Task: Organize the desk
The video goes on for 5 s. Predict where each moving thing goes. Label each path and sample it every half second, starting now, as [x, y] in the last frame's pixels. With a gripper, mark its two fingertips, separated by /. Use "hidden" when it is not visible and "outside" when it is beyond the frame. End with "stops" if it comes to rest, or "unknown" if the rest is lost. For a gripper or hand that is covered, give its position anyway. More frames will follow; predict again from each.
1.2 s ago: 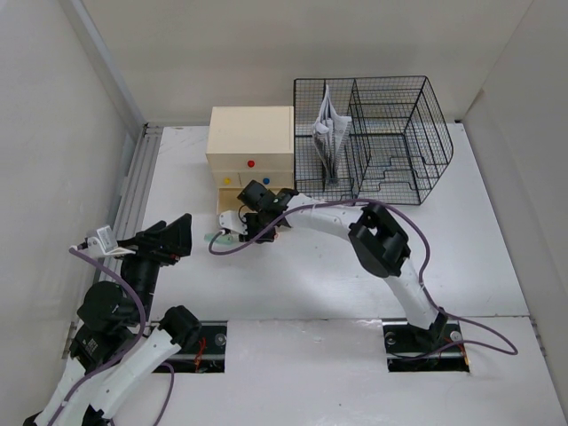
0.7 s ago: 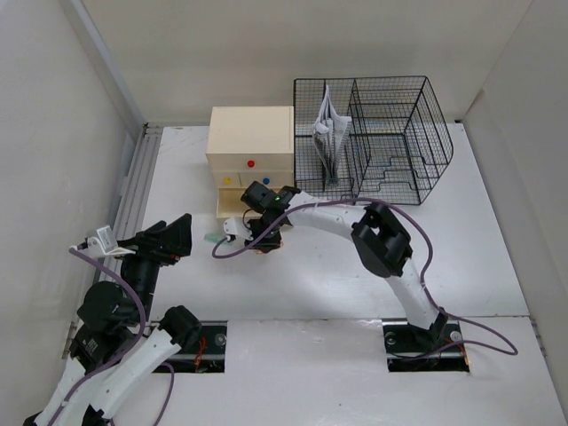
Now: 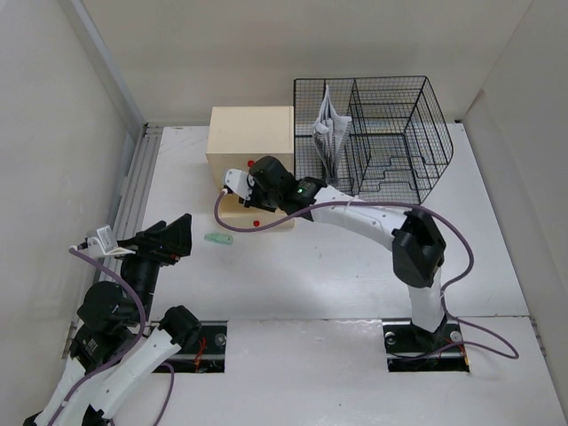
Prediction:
green highlighter: [218, 239] [218, 239] [218, 239] hidden hidden hidden hidden hidden [217, 236] [223, 209] hidden
robot's left gripper: [163, 220]/[188, 213] [171, 218]/[178, 216] stops
robot's right gripper: [258, 199]/[260, 192] [251, 212]/[252, 209] [227, 242]/[226, 236] [223, 242]/[224, 232] [216, 252]/[219, 242] [221, 244]/[225, 235] [220, 246]/[224, 236] [223, 240]/[224, 237] [225, 258]/[226, 255] [226, 214]/[227, 211] [256, 197]/[261, 187]

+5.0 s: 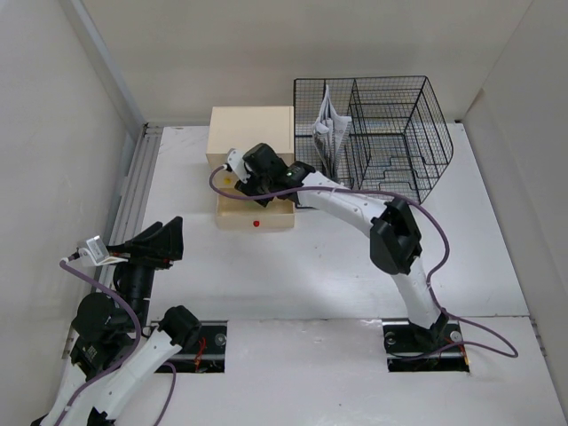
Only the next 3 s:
cream drawer with red knob: [256, 208] [256, 208] [256, 208] [256, 206] [256, 193] stops
robot's right gripper: [256, 197]/[261, 187] [248, 216]/[248, 216] [254, 232]/[254, 232] [257, 221]/[257, 221] [258, 202]/[258, 202] [266, 196]/[266, 196] [243, 218]/[246, 186]

